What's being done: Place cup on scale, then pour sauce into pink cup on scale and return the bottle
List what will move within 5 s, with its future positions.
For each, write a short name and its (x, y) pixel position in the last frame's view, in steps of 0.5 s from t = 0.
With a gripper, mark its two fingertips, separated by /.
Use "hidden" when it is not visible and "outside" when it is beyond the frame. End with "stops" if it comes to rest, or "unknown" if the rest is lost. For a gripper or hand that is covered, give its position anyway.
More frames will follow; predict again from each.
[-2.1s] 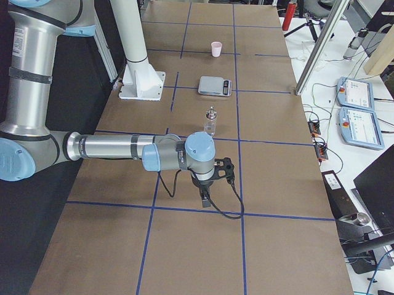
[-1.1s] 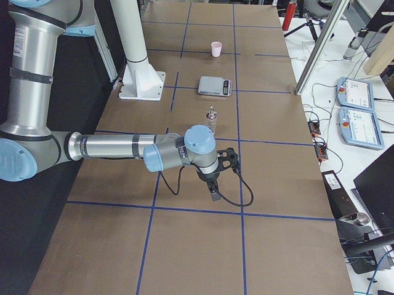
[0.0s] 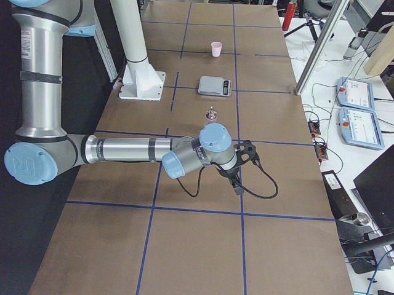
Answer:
pink cup: (216, 49) (216, 49) (216, 49) (216, 49) (216, 49) (216, 49) (217, 50) (219, 52) (221, 53) (219, 62) (218, 70)
robot's left gripper: outside outside (225, 14)/(223, 17) (218, 32)/(218, 34) (217, 38)/(217, 40) (217, 41)/(217, 43) (217, 43)/(217, 44) (218, 44)/(218, 44) (222, 47)/(222, 47) (215, 60)/(215, 60) (216, 67)/(216, 67)
robot's right gripper: (231, 171)/(239, 190) (231, 169)/(239, 189) (229, 171)/(236, 191) (225, 173)/(233, 193) stops

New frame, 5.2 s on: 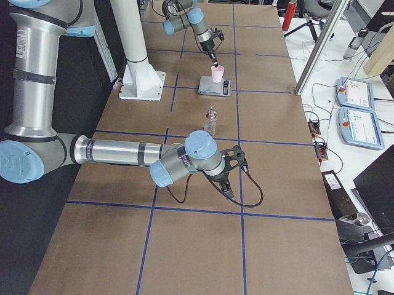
robot's left gripper: (217, 67)/(218, 67) (216, 68)/(216, 68) (214, 67)/(215, 69) (213, 58)/(213, 64) (217, 37)/(214, 44) (230, 13)/(224, 21) outside outside outside stops
robot's right gripper: (223, 174)/(231, 194) (223, 174)/(231, 194) (223, 174)/(230, 194) (223, 174)/(230, 194) (226, 155)/(231, 175) (222, 121)/(224, 140) (210, 92)/(211, 110) (201, 88)/(202, 105) (194, 103)/(195, 118) (196, 114)/(197, 127) (203, 120)/(204, 133)

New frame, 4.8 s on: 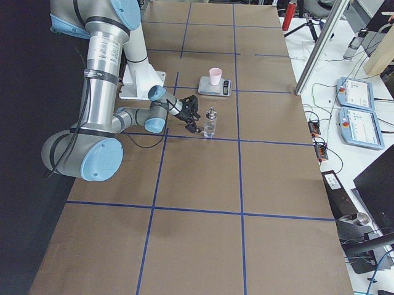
clear glass sauce bottle: (210, 124) (210, 124) (210, 124) (211, 123) (211, 123) (211, 122) (211, 122) (212, 118) (216, 110) (220, 101) (223, 94)
robot's right gripper: (200, 119)/(201, 132) (206, 123)/(206, 135) (208, 124)/(209, 136) (209, 123)/(210, 135) (210, 123)/(211, 135) (211, 123)/(212, 135) (212, 122)/(213, 133) (214, 123)/(215, 131) (216, 118)/(217, 125) (221, 104)/(224, 110) (226, 96)/(230, 99)

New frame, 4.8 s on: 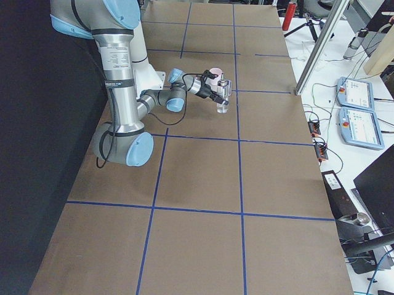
clear glass sauce bottle: (223, 96) (223, 91) (224, 85) (224, 80) (225, 79) (226, 78) stops
robot's right gripper: (224, 100)/(228, 104) (228, 93)/(232, 93) (227, 88)/(231, 85) (225, 85)/(230, 78) (227, 86)/(232, 76) (229, 84)/(233, 74) stops

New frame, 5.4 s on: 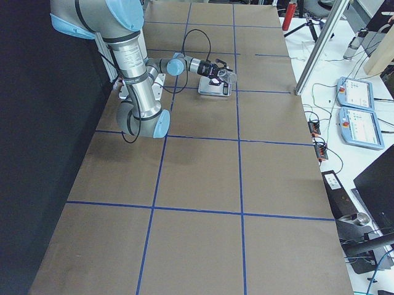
clear glass sauce bottle: (227, 76) (227, 75) (227, 77) (226, 73) (225, 67) (225, 61) (223, 69) (221, 82) (220, 94) (220, 106) (219, 118)
robot's right gripper: (230, 83)/(233, 72) (230, 82)/(233, 72) (230, 82)/(233, 72) (228, 80)/(232, 74) (227, 68)/(231, 65) (226, 65)/(230, 67) (224, 71)/(227, 76) (222, 85)/(225, 92) (221, 99)/(223, 107) (222, 115)/(223, 123) (221, 122)/(223, 130)

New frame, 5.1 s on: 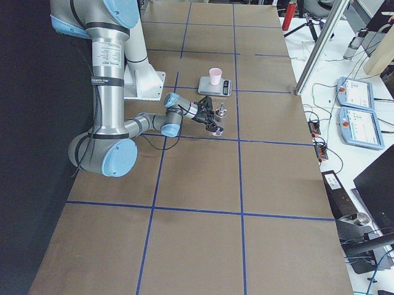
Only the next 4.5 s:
robot's right gripper: (221, 122)/(223, 130) (221, 121)/(222, 129) (220, 121)/(222, 129) (219, 119)/(221, 130) (218, 119)/(220, 130) (214, 120)/(216, 132) (209, 123)/(211, 136) (203, 134)/(207, 147) (213, 145)/(218, 159) (225, 163)/(234, 179)

